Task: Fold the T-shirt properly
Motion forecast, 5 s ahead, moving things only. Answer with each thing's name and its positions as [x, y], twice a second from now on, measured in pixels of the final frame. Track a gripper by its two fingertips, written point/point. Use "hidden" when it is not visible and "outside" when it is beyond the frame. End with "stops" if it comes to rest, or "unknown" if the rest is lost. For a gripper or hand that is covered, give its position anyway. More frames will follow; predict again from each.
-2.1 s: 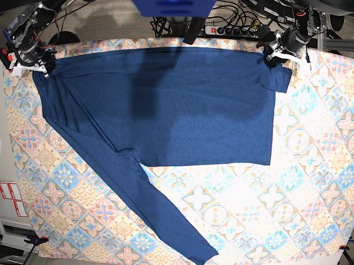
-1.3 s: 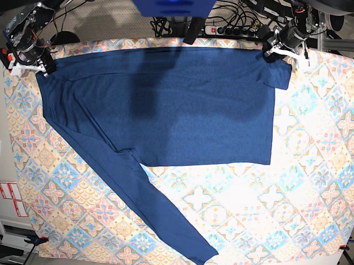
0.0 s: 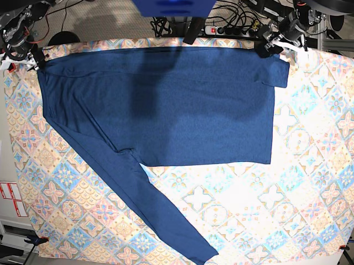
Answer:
robot's left gripper: [267, 45]/[259, 52] [270, 47]/[260, 52] [277, 82]/[267, 87] [286, 114]/[274, 119] [286, 112]/[275, 116] [286, 111]/[274, 116] [285, 106]/[274, 111] [285, 105]/[274, 110] stops
robot's right gripper: [46, 62]/[40, 49] [33, 61]/[27, 49] [56, 113]/[43, 106] [82, 151]/[66, 152] [83, 153]/[69, 161] [102, 149]/[88, 156] [99, 150]/[85, 156] [85, 156]/[70, 159] [88, 149]/[75, 153] [92, 142]/[91, 143] [84, 145]/[83, 145]

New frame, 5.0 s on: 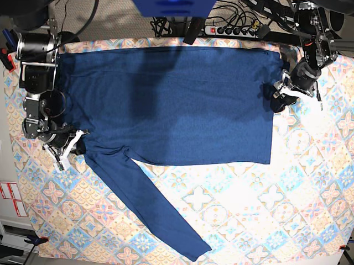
blue long-sleeved T-shirt: [159, 116] [157, 109] [156, 108] [155, 108] [155, 108] [155, 107] [154, 105] [152, 101] [149, 96] [148, 93] [147, 92]
robot's left gripper: [283, 103]/[272, 109] [283, 104]/[273, 110] [288, 139]/[278, 145] [270, 153]/[260, 160] [264, 142]/[255, 149] [249, 137]/[245, 139] [246, 131]/[245, 131] [255, 117]/[254, 118] [265, 103]/[264, 103] [269, 100]/[268, 100] [275, 89]/[274, 89]
robot's right gripper: [84, 145]/[83, 145] [70, 123]/[69, 123] [69, 120]/[69, 120] [70, 120]/[70, 120] [70, 120]/[70, 120] [70, 122]/[69, 122] [67, 125]/[66, 125] [59, 120]/[59, 120] [55, 112]/[55, 112] [53, 100]/[53, 100] [54, 95]/[53, 95]

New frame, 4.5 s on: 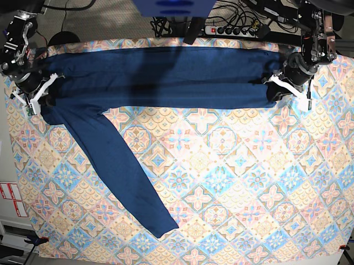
robot's left gripper: [269, 100]/[268, 100] [275, 89]/[274, 89] [278, 83]/[277, 83] [275, 80]/[270, 80] [277, 79]/[268, 80] [277, 75]/[268, 76] [276, 79]/[266, 80] [280, 79]/[261, 80] [281, 85]/[263, 87] [282, 91]/[264, 95] [281, 91]/[264, 95]
robot's right gripper: [53, 100]/[53, 100] [54, 95]/[53, 95] [54, 94]/[54, 94] [49, 87]/[48, 87] [50, 113]/[44, 115] [81, 141]/[72, 145] [92, 149]/[80, 152] [92, 150]/[80, 154] [93, 143]/[83, 145] [90, 140]/[89, 140] [66, 114]/[65, 115]

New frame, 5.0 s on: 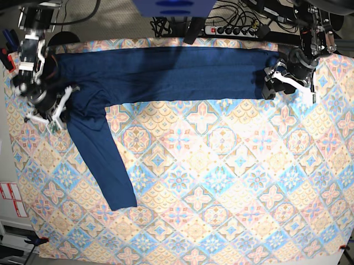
blue long-sleeved T-shirt: [144, 87] [145, 86] [147, 84] [147, 84] [147, 84] [147, 84] [147, 84] [147, 84] [147, 84] [147, 83] [148, 80]
robot's right gripper: [66, 114]/[65, 115] [94, 99]/[94, 100] [137, 65]/[137, 65] [139, 71]/[138, 74] [112, 107]/[101, 121] [99, 128]/[87, 135] [108, 135]/[96, 139] [107, 143]/[95, 145] [105, 137]/[95, 140] [108, 132]/[108, 133] [125, 112]/[124, 112]

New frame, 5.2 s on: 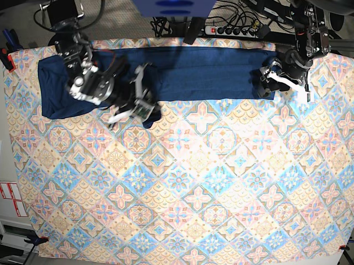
robot's left gripper: [276, 89]/[259, 93] [274, 88]/[257, 92] [271, 88]/[255, 93] [278, 86]/[263, 93] [288, 93]/[274, 102] [293, 87]/[278, 95] [297, 81]/[280, 85] [289, 80]/[272, 84] [291, 77]/[274, 81] [279, 77]/[263, 82] [254, 77]/[236, 79]
robot's right gripper: [153, 102]/[152, 103] [186, 84]/[186, 85] [221, 81]/[221, 82] [237, 76]/[237, 77] [236, 78]/[235, 87] [195, 112]/[189, 130] [120, 123]/[107, 133] [96, 124]/[81, 132] [94, 124]/[79, 132] [92, 127]/[77, 136] [92, 127]/[77, 135]

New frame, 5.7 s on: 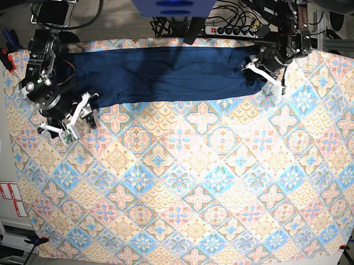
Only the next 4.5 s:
blue long-sleeved T-shirt: [145, 77] [172, 80] [160, 81] [153, 81] [151, 81] stops
robot's left gripper: [250, 76]/[248, 76] [289, 85]/[286, 86] [237, 90]/[235, 90] [219, 89]/[216, 89] [211, 93]/[208, 93] [199, 91]/[196, 91] [208, 94]/[190, 91] [245, 88]/[227, 88] [210, 72]/[193, 69] [193, 56]/[187, 53]
robot's right gripper: [92, 122]/[77, 130] [93, 118]/[78, 127] [81, 120]/[65, 127] [62, 118]/[46, 124] [33, 126]/[18, 128] stops

